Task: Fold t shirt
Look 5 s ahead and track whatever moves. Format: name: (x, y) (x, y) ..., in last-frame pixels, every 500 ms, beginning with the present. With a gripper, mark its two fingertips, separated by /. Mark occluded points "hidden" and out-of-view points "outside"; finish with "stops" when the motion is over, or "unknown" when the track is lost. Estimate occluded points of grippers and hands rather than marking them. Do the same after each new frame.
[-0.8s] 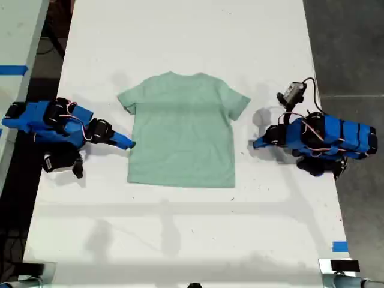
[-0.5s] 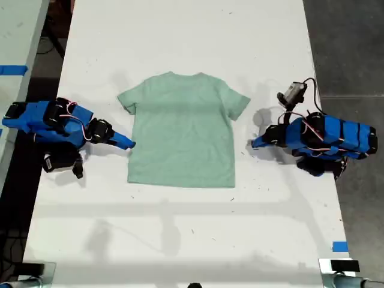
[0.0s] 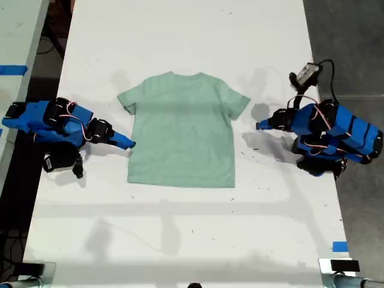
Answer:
robot's right gripper: (261, 128)/(263, 129) (261, 91)/(273, 94) (252, 97)/(262, 99) (238, 96)/(239, 96) (202, 111)/(204, 111) (200, 113)/(204, 112) (238, 120)/(238, 120) (252, 135)/(252, 135) stops

